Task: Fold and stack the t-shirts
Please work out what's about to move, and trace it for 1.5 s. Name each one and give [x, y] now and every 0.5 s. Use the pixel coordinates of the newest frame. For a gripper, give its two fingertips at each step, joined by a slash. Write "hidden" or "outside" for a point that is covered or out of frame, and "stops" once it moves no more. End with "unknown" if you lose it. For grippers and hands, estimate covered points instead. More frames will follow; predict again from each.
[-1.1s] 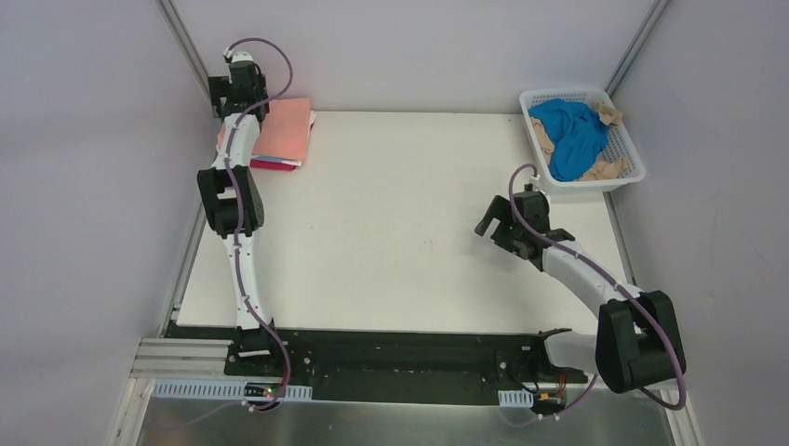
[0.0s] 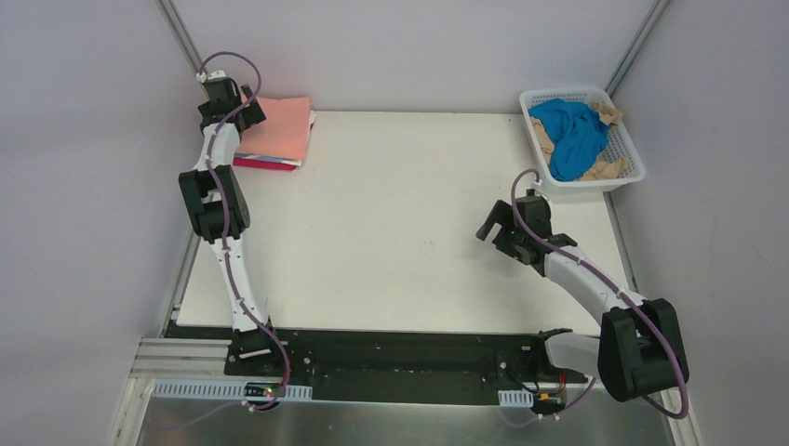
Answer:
robot's left gripper: [225, 119]/[253, 107] [224, 132]/[250, 117] [222, 129]/[246, 111] [218, 101]/[250, 80]
robot's right gripper: [475, 233]/[501, 248] [474, 233]/[500, 248] [476, 229]/[502, 245] [487, 219]/[513, 236]

